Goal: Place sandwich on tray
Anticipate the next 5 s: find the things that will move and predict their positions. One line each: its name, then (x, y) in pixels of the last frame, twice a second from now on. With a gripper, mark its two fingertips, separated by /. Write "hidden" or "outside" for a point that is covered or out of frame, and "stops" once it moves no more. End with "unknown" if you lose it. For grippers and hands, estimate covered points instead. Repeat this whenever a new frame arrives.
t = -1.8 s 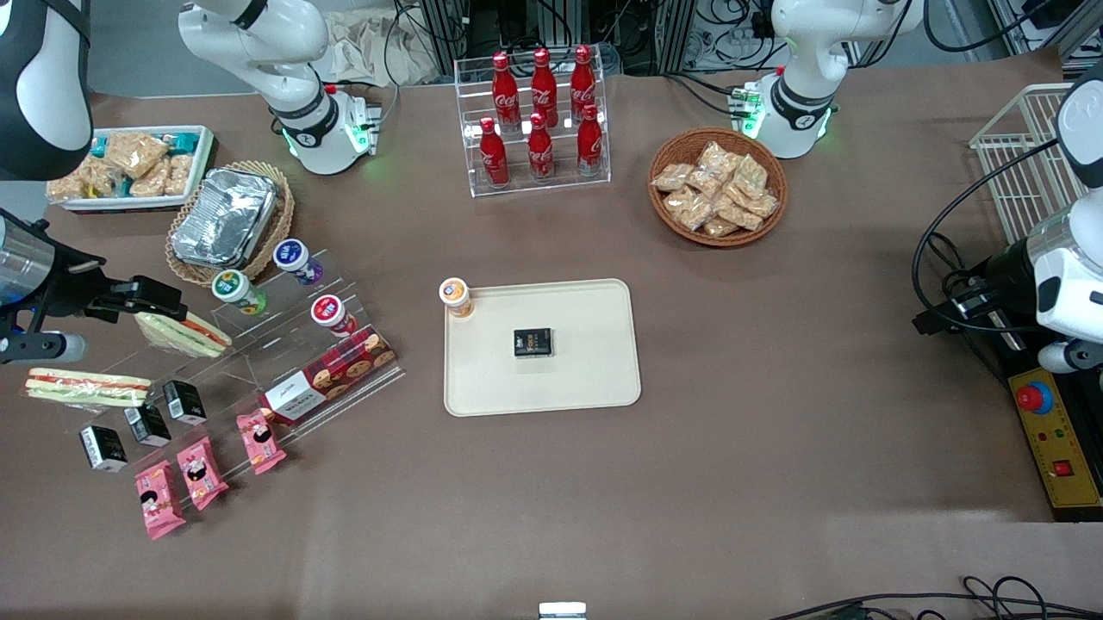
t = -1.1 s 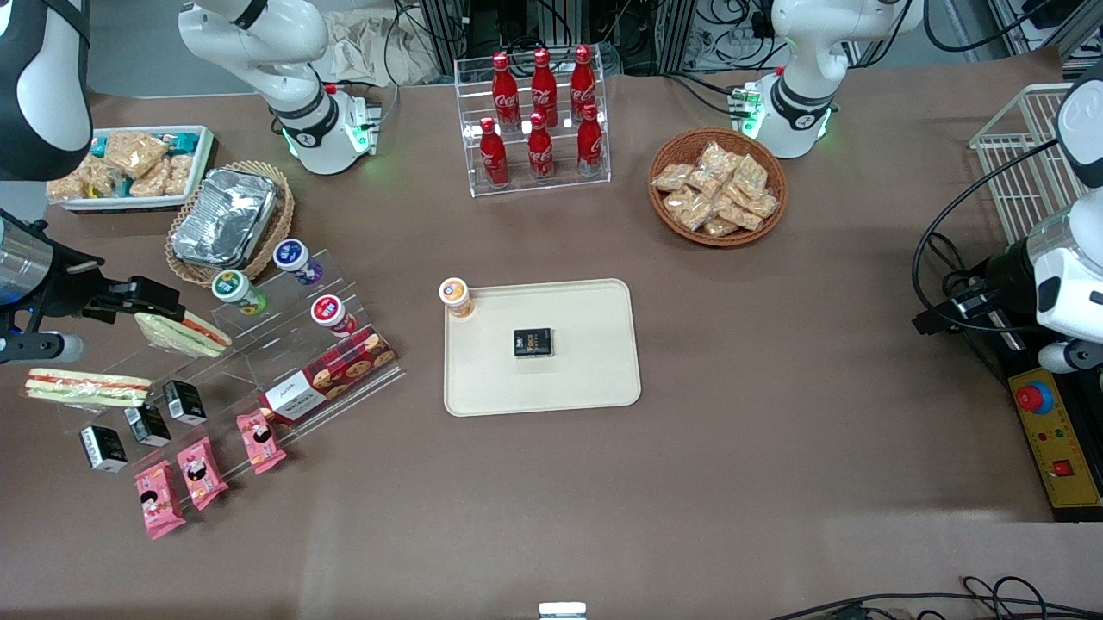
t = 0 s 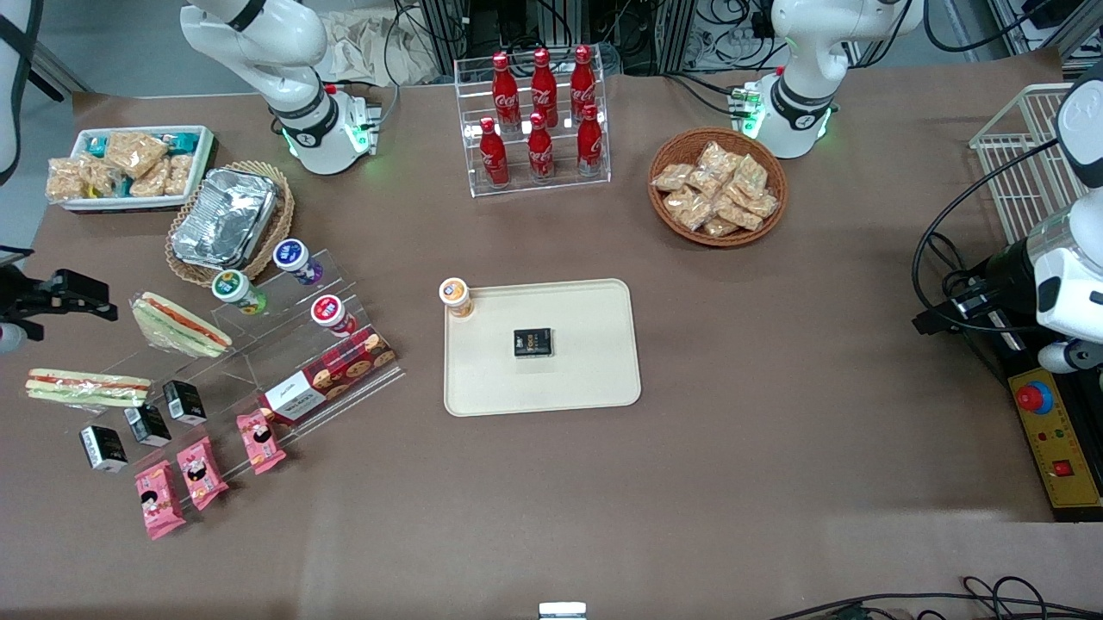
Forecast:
gripper: (47, 334)/(115, 315) (28, 356)/(93, 327) (31, 358)/(95, 330) (14, 348)/(79, 338) outside/(49, 356) (10, 347)/(22, 395) (37, 356)/(23, 410) (50, 358)/(27, 410) (74, 363)/(56, 406) (75, 378)/(66, 397) (64, 382)/(59, 394)

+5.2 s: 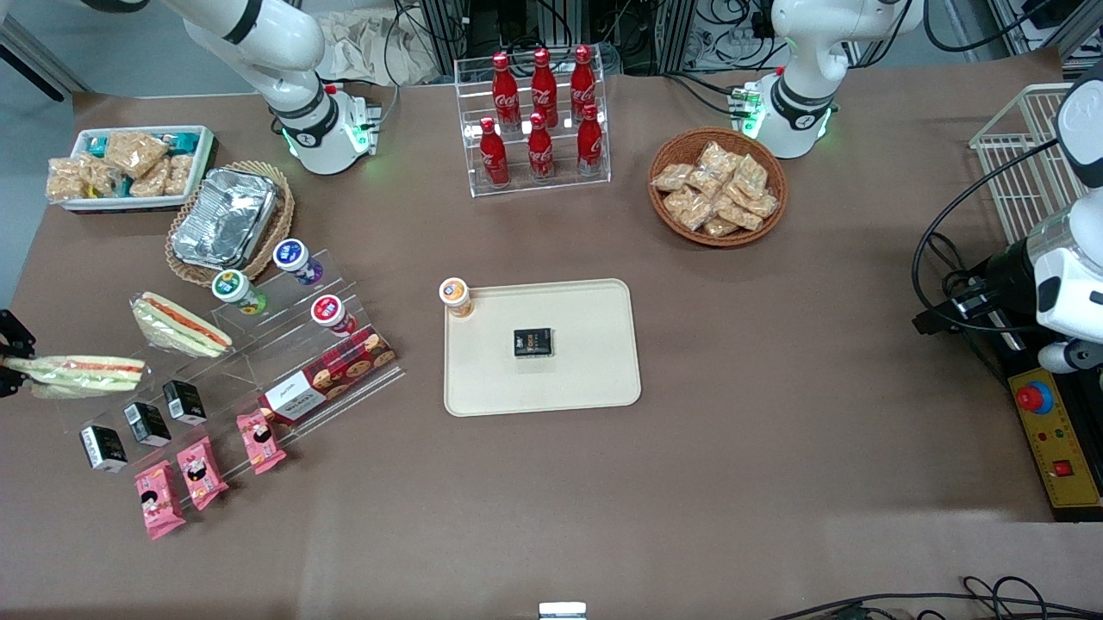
wrapped sandwich: (79, 374) (158, 347) (234, 324) (295, 318) (396, 322) (479, 346) (516, 359) (530, 368) stops
gripper: (56, 370)/(52, 382) (127, 344)/(129, 355) (207, 330)/(214, 338) (262, 322)/(269, 330) (375, 317)/(381, 327) (453, 356)/(457, 366) (496, 364)/(499, 373) (515, 367)/(517, 376) (509, 358)/(517, 387) (482, 363)/(500, 404) (399, 363)/(433, 398)

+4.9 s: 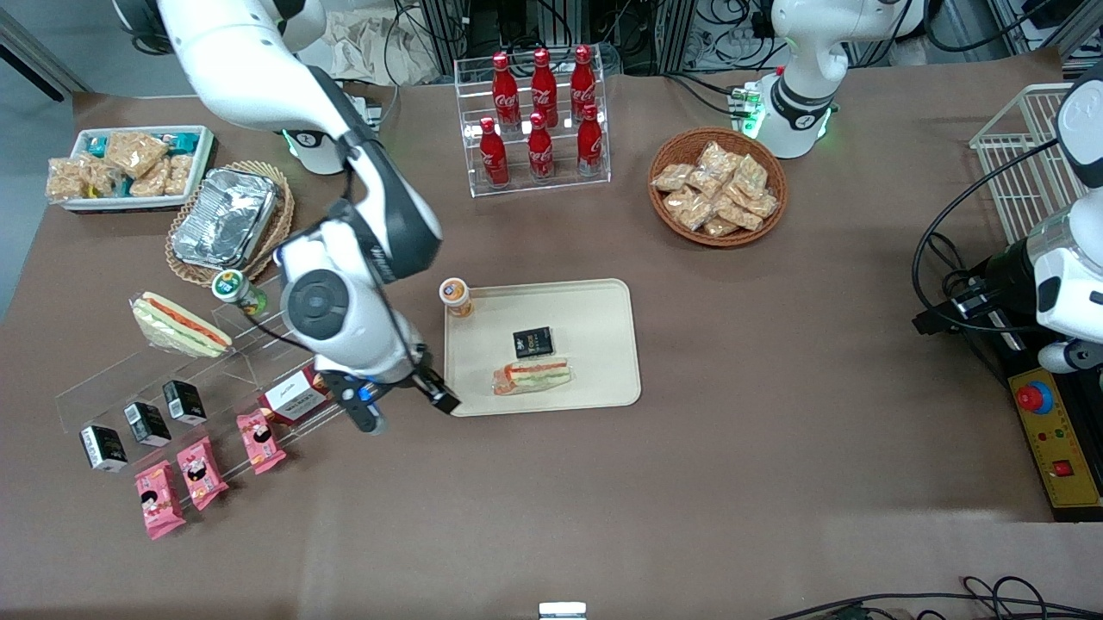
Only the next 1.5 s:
gripper: (418, 363)/(450, 400) (277, 361)/(320, 387) (144, 354)/(195, 364) (77, 333)/(138, 331)

